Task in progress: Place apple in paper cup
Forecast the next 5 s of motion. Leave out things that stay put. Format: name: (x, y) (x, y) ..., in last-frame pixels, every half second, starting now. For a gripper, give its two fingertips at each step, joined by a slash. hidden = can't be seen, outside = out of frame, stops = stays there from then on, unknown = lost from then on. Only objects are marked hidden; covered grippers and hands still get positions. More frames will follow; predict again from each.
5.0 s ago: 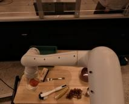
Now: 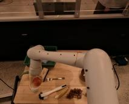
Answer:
red apple: (37, 82) (37, 81) (38, 81) (39, 81) (38, 82) (36, 82) (34, 84) (32, 85) (31, 87) (34, 89) (34, 89)
white paper cup: (36, 84) (36, 84) (37, 84) (38, 85) (37, 88) (35, 90) (34, 90) (34, 89) (33, 89) (34, 90) (35, 90)
robot's right gripper: (35, 84)/(33, 85) (36, 84)/(34, 85) (37, 84)/(35, 84) (38, 84)/(35, 84) (36, 84)/(35, 84) (34, 85)/(33, 86) (32, 87)/(30, 87) (34, 88)/(25, 90) (39, 86)/(21, 91) (40, 86)/(21, 90) (39, 85)/(21, 89)

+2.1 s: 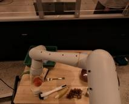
red apple: (38, 82) (36, 83) (34, 84) (32, 85) (32, 87) (34, 89) stops
white paper cup: (36, 89) (35, 90) (34, 90) (34, 89) (34, 89) (35, 90) stops
robot's right gripper: (36, 84)/(34, 85) (33, 86)/(32, 86) (31, 87)/(30, 88) (35, 88)/(24, 90) (39, 86)/(21, 91) (40, 86)/(21, 90) (39, 85)/(21, 89) stops

